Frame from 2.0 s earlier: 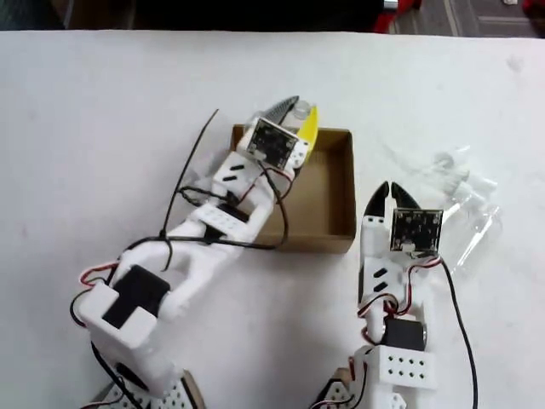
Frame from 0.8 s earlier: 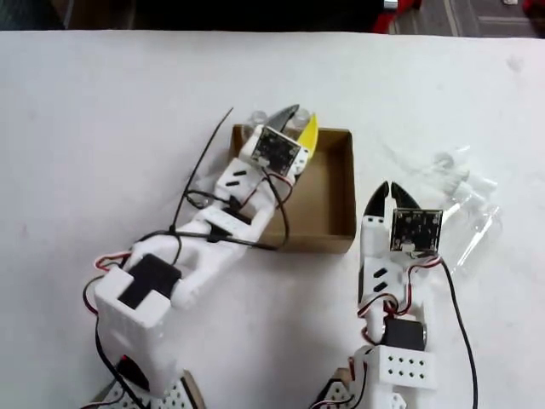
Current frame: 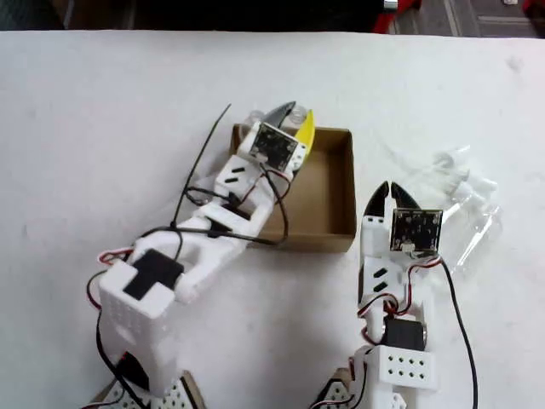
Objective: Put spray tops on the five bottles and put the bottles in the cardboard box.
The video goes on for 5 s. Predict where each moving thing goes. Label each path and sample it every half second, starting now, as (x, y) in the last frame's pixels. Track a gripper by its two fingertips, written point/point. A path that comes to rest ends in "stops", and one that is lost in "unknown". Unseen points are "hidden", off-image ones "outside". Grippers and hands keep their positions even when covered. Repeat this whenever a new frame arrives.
left gripper: (295, 101)/(312, 109) (297, 101)/(313, 108) (295, 103)/(311, 110) (295, 102)/(313, 109) (293, 85)/(322, 98) (290, 69)/(332, 86) (260, 83)/(308, 101) (189, 140)/(234, 155) (170, 164)/(215, 180) (166, 179)/(209, 197) (175, 176)/(216, 196)

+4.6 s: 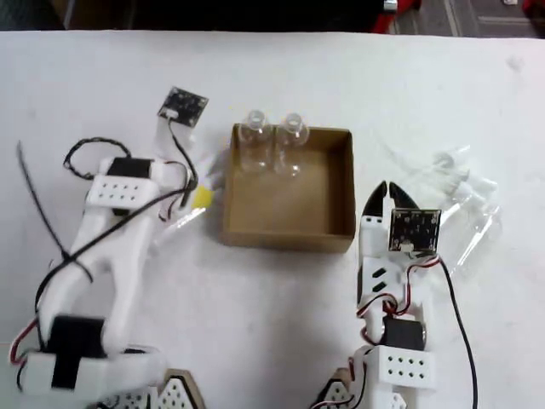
clear plastic bottle: (173, 216) (173, 216) (163, 218) (153, 216) (152, 211) (151, 207) (151, 206) (151, 204) (153, 199) (157, 195) (161, 198)
left gripper: (168, 181)/(211, 199) (176, 175)/(218, 195) (166, 178)/(204, 199) (150, 186)/(186, 214) (158, 185)/(189, 215) (162, 186)/(188, 229) (162, 183)/(188, 230) (165, 181)/(189, 226) (171, 184)/(190, 228) (173, 186)/(185, 217) (181, 191)/(189, 223)

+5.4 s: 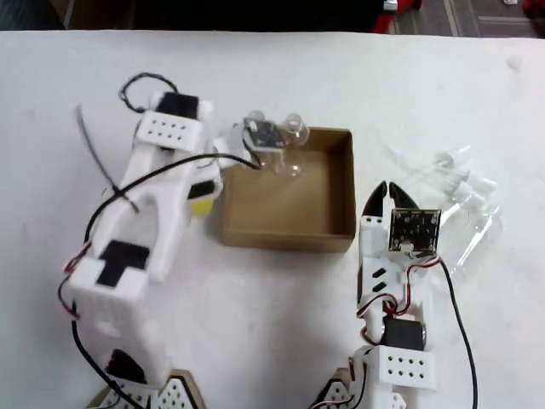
clear plastic bottle: hidden (196, 159) (214, 159) (237, 159) (241, 170) (236, 184) (255, 172) (266, 161) (258, 169) (255, 184) (254, 192)
left gripper: (195, 183)/(202, 214) (208, 178)/(218, 207) (242, 164)/(257, 187) (272, 161)/(288, 180) (273, 173)/(290, 192) (272, 182)/(287, 202) (298, 168)/(308, 188) (288, 141)/(301, 156) (253, 131)/(274, 138) (249, 149)/(269, 156) (249, 157)/(267, 165)

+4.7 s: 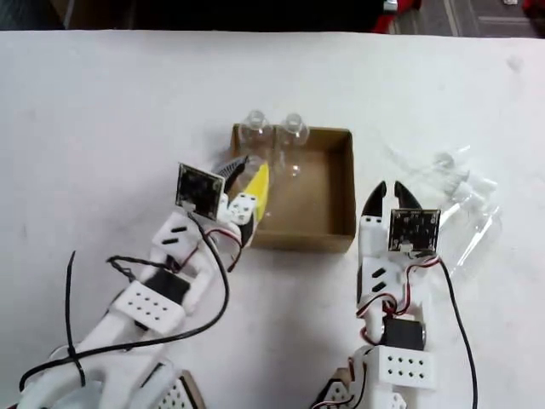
clear plastic bottle: (254, 190) (255, 193) (255, 197) (257, 200) stops
left gripper: (248, 156)/(267, 164) (249, 158)/(268, 165) (251, 161)/(270, 167) (251, 165)/(298, 190) (232, 165)/(296, 194) (201, 162)/(268, 180) (169, 158)/(240, 166) (169, 154)/(225, 162) (177, 150)/(214, 162) (184, 147)/(206, 162) (187, 148)/(211, 163)

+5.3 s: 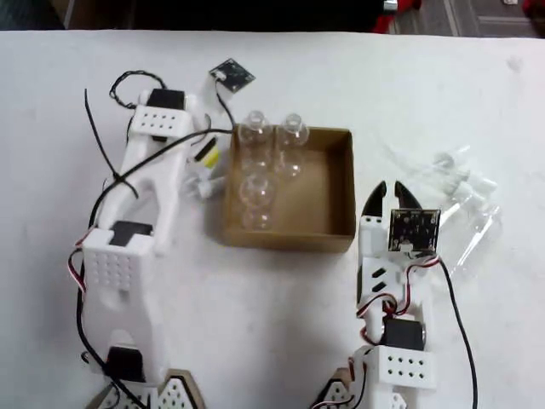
white spray top: (201, 170) (189, 170) (177, 171) (169, 171) (170, 171) (172, 170) (175, 166) stops
left gripper: (189, 149)/(215, 164) (180, 151)/(203, 162) (171, 153)/(192, 161) (165, 153)/(188, 159) (166, 153)/(191, 160) (170, 153)/(190, 160) (173, 146)/(192, 153) (171, 124)/(195, 131) (175, 150)/(204, 161) (174, 155)/(196, 166) (172, 159)/(189, 171)

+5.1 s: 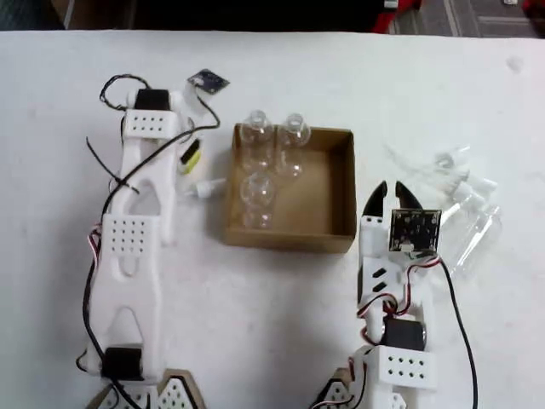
white spray top: (176, 167) (169, 142) (163, 141) hidden (198, 109) (213, 86) (228, 66) (244, 52) (260, 45) (270, 64) (274, 84)
white spray top: (207, 188) (205, 181) (203, 176) (203, 176) hidden hidden hidden hidden hidden hidden hidden
left gripper: (172, 160)/(187, 172) (165, 131)/(183, 141) (158, 130)/(178, 140) (156, 130)/(179, 135) (192, 100)/(215, 104) (206, 67)/(231, 70) (220, 44)/(247, 47) (235, 34)/(262, 38) (250, 30)/(275, 35) (262, 49)/(284, 54) (268, 67)/(288, 72)

